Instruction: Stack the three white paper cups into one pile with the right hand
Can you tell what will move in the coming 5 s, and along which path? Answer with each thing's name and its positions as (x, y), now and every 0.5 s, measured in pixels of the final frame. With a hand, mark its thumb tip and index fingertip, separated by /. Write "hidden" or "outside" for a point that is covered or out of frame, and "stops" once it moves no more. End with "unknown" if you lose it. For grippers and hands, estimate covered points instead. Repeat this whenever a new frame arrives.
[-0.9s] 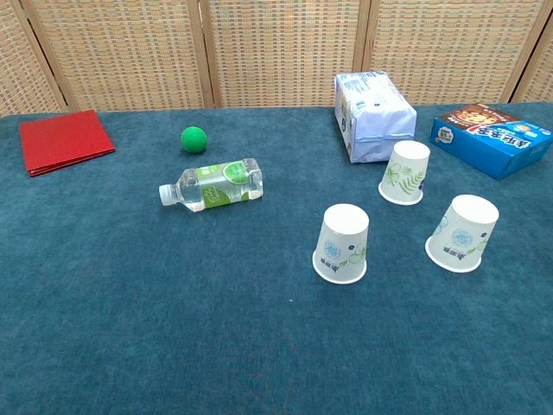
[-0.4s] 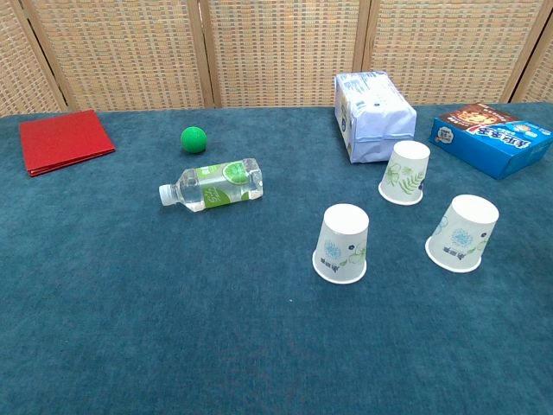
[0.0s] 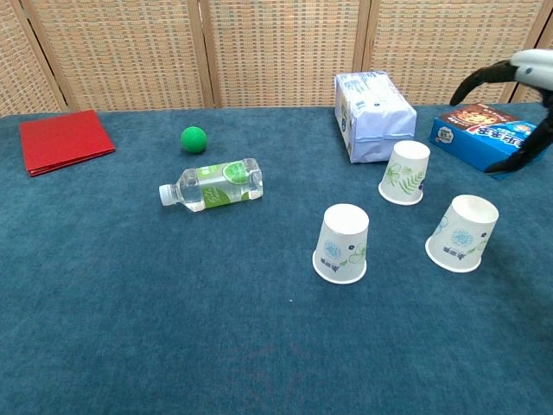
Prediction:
white paper cup with green leaf print: (404, 173) (404, 173) (404, 173) (400, 170) (379, 159) (370, 179) (352, 197) (347, 225) (343, 239) stops
right robot hand: (486, 170)/(451, 104) (419, 180)/(396, 132) (417, 179)/(401, 139) (411, 175)/(399, 137) (395, 164)/(379, 122) (391, 186)/(365, 135) (372, 205)/(345, 156) (374, 228)/(332, 176) (427, 188)/(373, 99) (473, 227)/(416, 156) (478, 240)/(433, 191)

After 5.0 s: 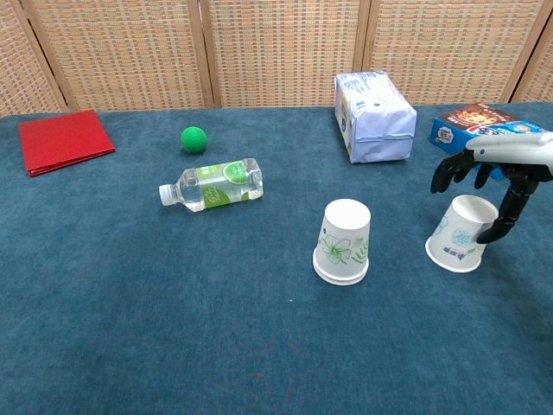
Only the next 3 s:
white paper cup with blue flower print: (461, 233) (466, 232) (452, 202) (389, 181) (353, 191) (344, 223) (344, 231)
right robot hand: (478, 240)/(433, 191) (485, 240)/(456, 203) (475, 213)/(443, 171) (415, 192)/(377, 145) (374, 201)/(341, 158) (375, 217)/(321, 153) (418, 182)/(352, 101)

